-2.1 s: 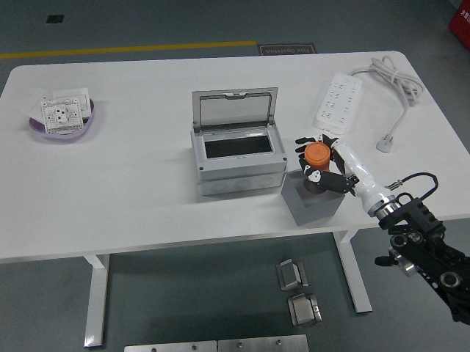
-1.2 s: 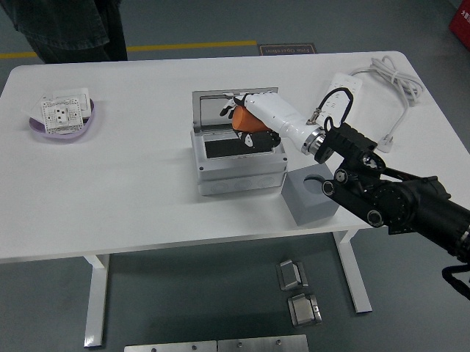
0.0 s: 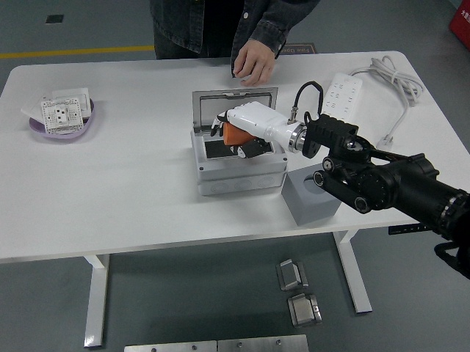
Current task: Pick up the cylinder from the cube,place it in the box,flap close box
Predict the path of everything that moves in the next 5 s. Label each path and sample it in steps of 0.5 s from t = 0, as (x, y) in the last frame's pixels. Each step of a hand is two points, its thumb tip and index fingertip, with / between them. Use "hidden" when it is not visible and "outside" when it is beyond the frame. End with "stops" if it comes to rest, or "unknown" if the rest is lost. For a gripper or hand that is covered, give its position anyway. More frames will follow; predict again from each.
orange cylinder: (241, 133) (251, 144) hidden hidden hidden hidden hidden hidden hidden hidden hidden
transparent box lid: (235, 109) (235, 109) (235, 109) (235, 109) (235, 109) (235, 109) (235, 109) (235, 113) (235, 118) stops
white and black robot hand: (231, 148)/(211, 134) (233, 152)/(208, 117) (229, 156)/(211, 117) (223, 132)/(208, 85) (217, 98)/(205, 52) (249, 106)/(247, 70) (245, 114)/(242, 78) (238, 132)/(229, 96) (233, 149)/(220, 111) (233, 153)/(220, 113) (233, 145)/(220, 105)
human hand on the left: outside (124, 21)/(131, 28) (112, 32)/(123, 32) (122, 44)/(131, 41) (134, 54)/(140, 51) (133, 55)/(140, 52) (133, 55)/(140, 52) (135, 36)/(142, 33) (137, 8)/(143, 5) outside outside
human hand on the right: (235, 73)/(239, 76) (230, 89)/(238, 103) (230, 93)/(237, 110) (229, 94)/(237, 117) (229, 93)/(236, 120) (229, 93)/(236, 120) (229, 93)/(236, 120) (230, 92)/(236, 117) (231, 88)/(236, 114) stops

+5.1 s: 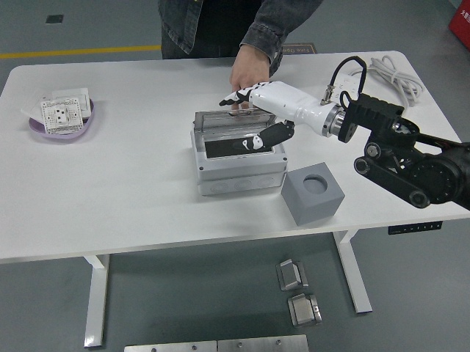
transparent box lid: (236, 120) (236, 120) (236, 121) (237, 130) (239, 139) stops
white and black robot hand: (233, 144)/(220, 103) (235, 119)/(230, 82) (252, 145)/(244, 109) (254, 162)/(243, 124) (264, 166)/(256, 129) (314, 143)/(316, 111) (342, 136)/(347, 111) (349, 147)/(345, 113) (352, 151)/(338, 113) (362, 142)/(344, 107) (375, 131)/(362, 91)

